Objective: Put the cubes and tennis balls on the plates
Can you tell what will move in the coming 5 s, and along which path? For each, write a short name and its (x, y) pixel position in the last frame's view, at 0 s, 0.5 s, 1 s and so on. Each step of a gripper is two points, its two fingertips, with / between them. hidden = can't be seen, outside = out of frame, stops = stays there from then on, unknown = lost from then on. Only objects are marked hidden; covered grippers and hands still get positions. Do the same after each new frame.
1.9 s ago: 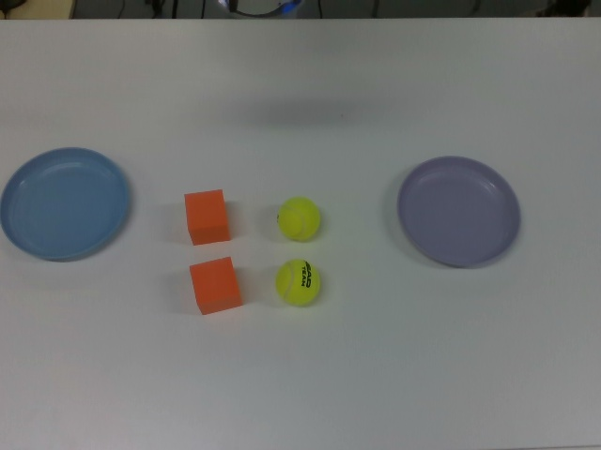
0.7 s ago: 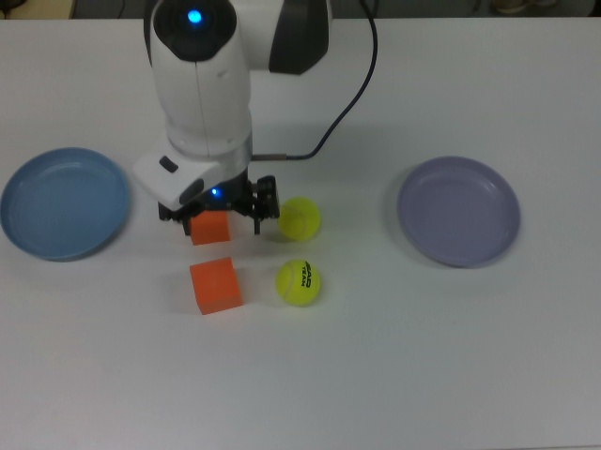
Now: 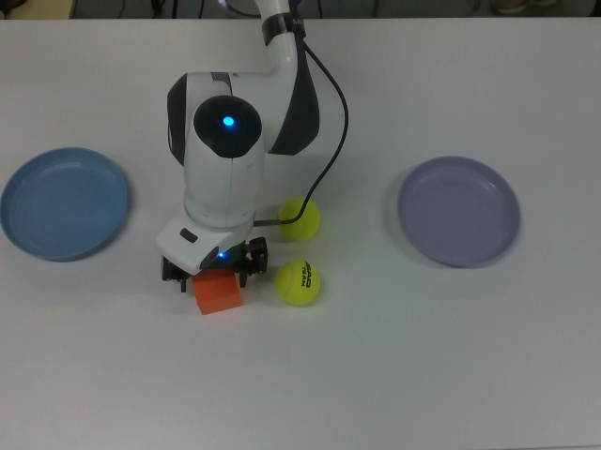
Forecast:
orange cube: (216, 285) (203, 278) (96, 188) (86, 199) (82, 203) stops
orange cube: hidden hidden (208, 217) (208, 217) (208, 217) (208, 217) (208, 217) (215, 221) (174, 222) (29, 179) (7, 174)
gripper: (174, 282)/(229, 279) (170, 281)/(212, 280) (68, 178)/(113, 187) (54, 193)/(98, 201) (39, 191)/(100, 202) (132, 189)/(194, 189) (170, 194)/(226, 190) (180, 210)/(220, 207) (158, 210)/(195, 210) outside/(38, 163) outside/(20, 160)

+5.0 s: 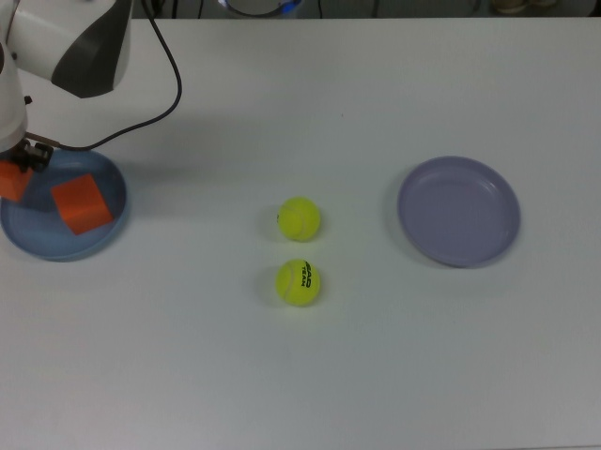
orange cube: (6, 174) (24, 190) stops
yellow tennis ball: (299, 282) (299, 282) (299, 282) (299, 282) (299, 282) (298, 283) (297, 284) (346, 280) (439, 218) (434, 223) (430, 226)
gripper: outside/(18, 159) outside/(32, 175) (9, 171)/(72, 188) (159, 217)/(223, 217) (257, 276)/(315, 265) (257, 285)/(310, 272) (262, 283)/(297, 273) (305, 283)/(340, 272) (397, 228)/(430, 216) (398, 215)/(436, 204) (371, 213)/(423, 209)

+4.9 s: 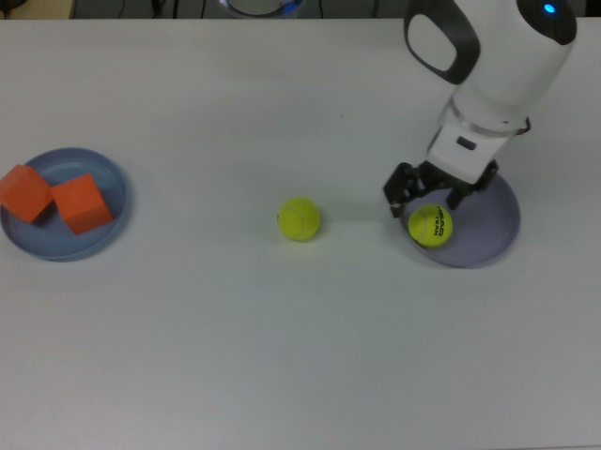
yellow tennis ball: (299, 218) (295, 218) (268, 218) (244, 203) (241, 203) (390, 193) (426, 184) (436, 181) (431, 180) stops
gripper: (385, 213)/(437, 208) (260, 214)/(310, 220) (254, 214)/(303, 218) (205, 194)/(252, 203) (211, 198)/(245, 203) (343, 202)/(378, 199) (423, 182)/(451, 173) (421, 174)/(464, 166) (322, 48)/(386, 46) outside outside

